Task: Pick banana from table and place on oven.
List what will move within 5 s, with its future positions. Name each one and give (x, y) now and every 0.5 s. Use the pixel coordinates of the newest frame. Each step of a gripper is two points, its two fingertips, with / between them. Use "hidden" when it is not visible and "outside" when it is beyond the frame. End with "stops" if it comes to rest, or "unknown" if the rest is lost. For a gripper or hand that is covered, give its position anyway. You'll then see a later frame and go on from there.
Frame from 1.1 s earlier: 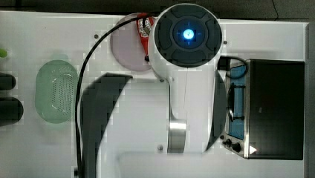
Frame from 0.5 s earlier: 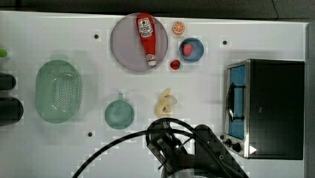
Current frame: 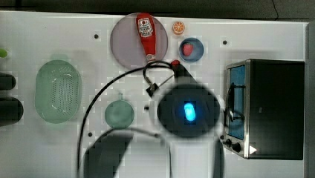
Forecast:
peeled yellow banana: hidden hidden (165, 103) hidden hidden hidden hidden hidden (212, 87) (254, 108) (283, 123)
gripper: (178, 122)/(158, 97) (175, 119)/(161, 101) (178, 107)/(165, 90) (173, 113)/(160, 97) (168, 115)/(160, 104) (166, 112)/(162, 107) (169, 112)/(164, 105) (177, 104)/(170, 93) (215, 100)/(209, 89) (275, 124)/(269, 116) (302, 135)/(291, 123)

